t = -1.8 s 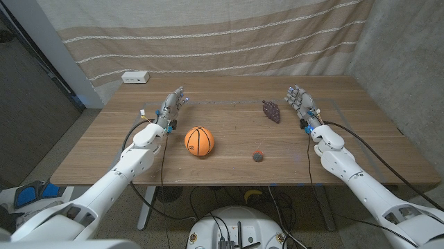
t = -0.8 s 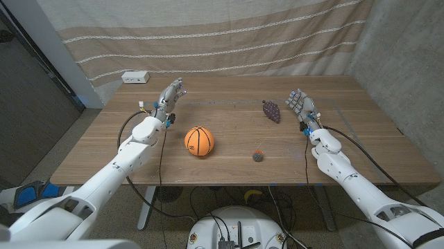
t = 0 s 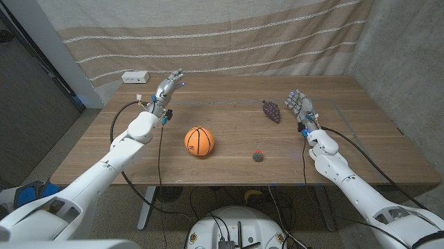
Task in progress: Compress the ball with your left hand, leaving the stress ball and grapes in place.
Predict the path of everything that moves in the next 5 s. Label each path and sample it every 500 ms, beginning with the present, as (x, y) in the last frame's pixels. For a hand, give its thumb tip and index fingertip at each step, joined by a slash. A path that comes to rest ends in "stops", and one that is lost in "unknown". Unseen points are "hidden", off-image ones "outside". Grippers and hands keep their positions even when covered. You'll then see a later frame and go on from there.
left hand: (185, 84)/(181, 70) (186, 77)/(184, 66) (189, 74)/(187, 65) (193, 76)/(191, 65) (197, 78)/(195, 65) (201, 81)/(200, 67) (205, 84)/(205, 68) (208, 89)/(208, 72) (212, 95)/(212, 77) (213, 103)/(212, 81) (214, 111)/(211, 85)
right hand: (286, 102)/(297, 91) (285, 102)/(297, 90) (285, 102)/(297, 90) (285, 101)/(296, 90) (285, 101)/(296, 90) (285, 101)/(297, 91) (286, 102)/(298, 91) (287, 104)/(300, 94) (289, 105)/(302, 96) stops

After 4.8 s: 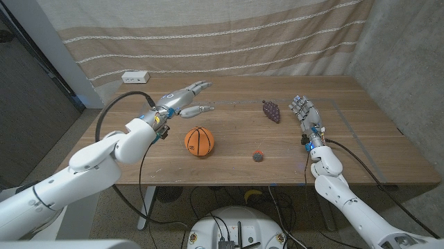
left hand: (214, 109)/(212, 84) (214, 113)/(210, 87) (215, 119)/(209, 93) (215, 125)/(209, 98) (213, 131)/(208, 103) (212, 137)/(208, 109) (211, 141)/(208, 114) (211, 143)/(207, 116) (210, 146)/(209, 120) (210, 150)/(210, 123) (207, 152)/(211, 125)

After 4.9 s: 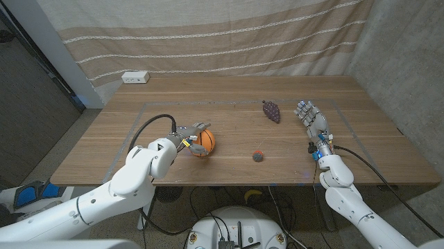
small orange basketball: (201, 142) (201, 144) (199, 146) (200, 146) (200, 145) (202, 135) (203, 126) (203, 121) (203, 116) (202, 113) (201, 111)
left hand: (207, 152)/(210, 124) (203, 153)/(212, 126) (201, 156)/(210, 133) (201, 156)/(211, 134) (203, 154)/(212, 133) (206, 144)/(213, 123) (209, 136)/(213, 113) (211, 130)/(211, 105) (212, 124)/(210, 100) (210, 120)/(208, 96) (208, 116)/(205, 94)

